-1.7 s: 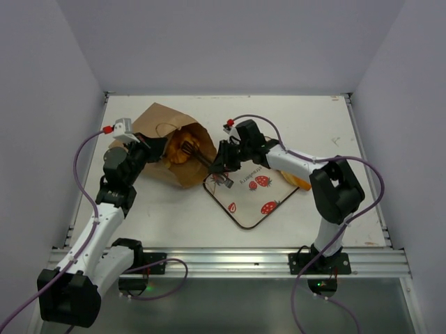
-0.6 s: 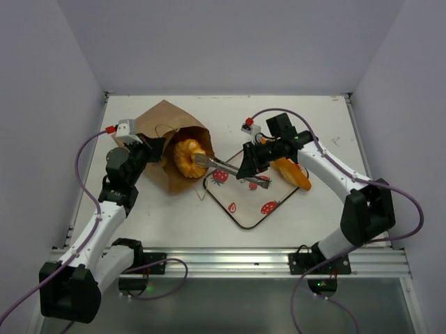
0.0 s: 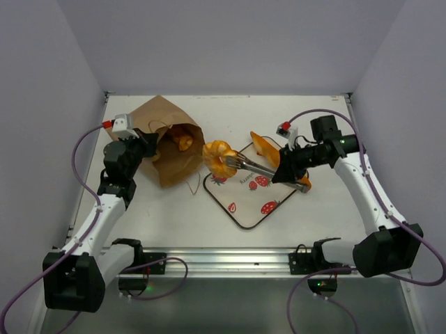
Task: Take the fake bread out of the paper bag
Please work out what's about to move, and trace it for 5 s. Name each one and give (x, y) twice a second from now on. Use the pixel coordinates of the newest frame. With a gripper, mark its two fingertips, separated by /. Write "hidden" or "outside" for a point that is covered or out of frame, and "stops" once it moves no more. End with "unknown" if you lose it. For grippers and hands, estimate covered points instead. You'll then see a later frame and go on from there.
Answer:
brown paper bag: (159, 140) (160, 142) (161, 144) (161, 145) (161, 145) (162, 146) (165, 147) (167, 147) (166, 142) (164, 137) (164, 136)
metal tongs: (266, 173) (277, 176) (287, 179) (291, 177) (293, 172) (276, 171) (247, 173) (227, 167) (220, 154) (218, 144) (214, 140)
ring-shaped bread: (220, 159) (233, 164) (245, 170) (250, 173) (252, 176) stops
robot's left gripper: (156, 133)/(156, 133) (153, 133)/(153, 133) (153, 139)/(153, 139) (153, 139)/(153, 139) (153, 139)/(153, 139) (155, 140)/(155, 140) (159, 136)/(159, 136) (161, 135)/(161, 135) (159, 131)/(159, 131) (158, 128)/(158, 128) (164, 128)/(164, 128)
robot's right gripper: (273, 180)/(275, 178) (289, 187)/(291, 186) (294, 185)/(296, 185) (295, 183)/(300, 182) (296, 177)/(302, 176) (299, 169)/(306, 167) (259, 179)/(263, 173) (228, 171)/(233, 167) (224, 157)/(232, 155) (222, 150)/(230, 149) (217, 145)/(225, 145)

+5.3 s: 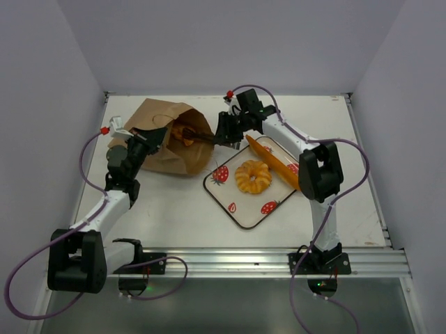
metal tongs: (210, 139) (208, 139) (213, 140) (227, 141) (248, 146) (265, 157) (277, 172) (287, 187) (289, 196) (290, 193) (287, 184)
braided bread: (180, 133) (181, 137) (183, 136) (191, 135) (205, 140) (219, 153) (229, 171) (239, 187) (242, 192) stops
robot's left gripper: (166, 127)/(166, 127) (166, 126)/(166, 126) (165, 125)/(165, 125) (164, 125)/(164, 125) (160, 123)/(160, 123) (158, 123)/(158, 123) (155, 124)/(155, 124) (155, 125)/(155, 125) stops
robot's right gripper: (213, 143)/(220, 144) (210, 144)/(215, 145) (215, 144)/(219, 145) (228, 146)/(231, 146) (255, 150)/(258, 150) (275, 161)/(278, 160) (288, 178)/(290, 174) (294, 191)/(295, 186) (297, 201)/(299, 197) (297, 199)/(299, 193) (294, 188)/(298, 181)

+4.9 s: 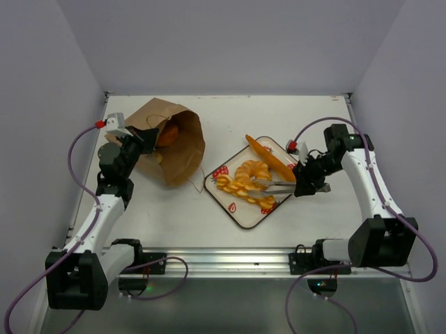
metal tongs: (289, 187) (282, 173) (230, 177) (217, 168) (205, 160) (205, 148) (198, 144) stops
robot's left gripper: (157, 128)/(157, 128) (158, 128)/(158, 128) (158, 131)/(158, 131) (159, 137)/(159, 137) (158, 132)/(158, 132) (158, 128)/(158, 128) (158, 128)/(158, 128) (158, 127)/(158, 127) (158, 128)/(158, 128) (161, 132)/(161, 132) (163, 134)/(163, 134)
robot's right gripper: (295, 194)/(298, 187) (287, 180)/(290, 173) (237, 182)/(239, 176) (212, 166)/(216, 159) (209, 166)/(215, 163) (207, 154)/(212, 156) (199, 148)/(205, 152) (199, 141)/(204, 146) (199, 142)/(204, 147) (200, 145)/(206, 150) (200, 149)/(206, 154)

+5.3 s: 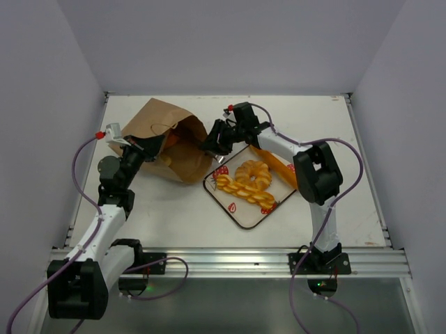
metal tongs: (199, 145) (198, 145) (200, 146) (207, 145) (214, 146) (227, 143) (243, 146) (262, 150) (281, 159) (294, 167) (295, 172)
flat oval bread: (168, 137) (167, 137) (168, 139) (172, 141) (177, 143) (186, 143) (197, 144) (213, 147) (232, 154) (246, 160) (248, 163)
robot's left gripper: (163, 134)/(163, 134) (164, 136)/(164, 136) (164, 137)/(164, 137) (163, 134)/(163, 134) (162, 131)/(162, 131) (159, 127)/(159, 127) (159, 128)/(159, 128) (158, 128)/(158, 128) (155, 129)/(155, 129) (153, 130)/(153, 130) (153, 133)/(153, 133)
robot's right gripper: (200, 149)/(206, 154) (198, 151)/(203, 156) (200, 150)/(204, 154) (212, 149)/(215, 152) (217, 150)/(220, 153) (230, 147)/(233, 150) (243, 149)/(246, 151) (267, 155)/(270, 156) (297, 163)/(299, 163) (298, 175)/(301, 176) (299, 177)/(302, 177)

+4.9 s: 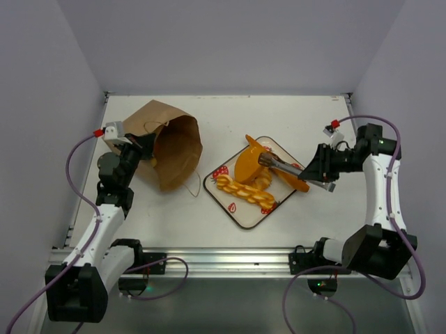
metal tongs: (296, 173) (291, 169) (289, 154) (279, 166) (277, 180) (278, 182) (279, 182) (285, 187) (292, 197) (285, 208) (279, 199)
flat oval bread: (250, 164) (240, 158) (238, 150) (227, 168) (229, 185) (232, 187) (232, 186) (238, 185) (245, 188) (241, 210) (239, 205)
robot's right gripper: (299, 177)/(302, 178) (295, 175)/(298, 175) (295, 160)/(299, 157) (286, 171)/(289, 166) (284, 185)/(286, 179) (285, 191)/(287, 184) (283, 190)/(285, 183) (294, 191)/(296, 183) (301, 204)/(304, 196) (292, 215)/(294, 208) (288, 205)/(290, 199)

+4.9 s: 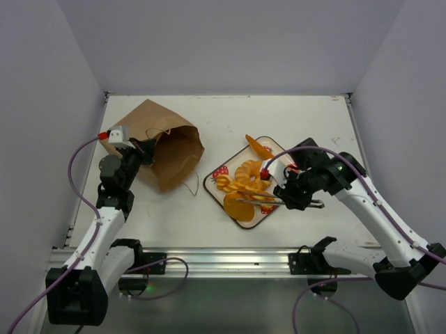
metal tongs: (279, 200) (275, 192) (272, 187) (267, 186) (265, 184) (264, 183) (262, 183) (261, 182) (241, 169) (206, 166) (195, 167)
flat oval bread: (239, 206) (237, 203) (235, 202) (233, 201) stops
robot's right gripper: (288, 206)/(290, 200) (282, 196)/(284, 191) (279, 193)/(281, 188) (273, 191)/(275, 186) (271, 187)/(273, 182) (269, 187)/(272, 181) (268, 188)/(271, 181) (268, 188)/(271, 181) (244, 175)/(246, 168) (206, 170)/(209, 164) (199, 188)/(201, 180)

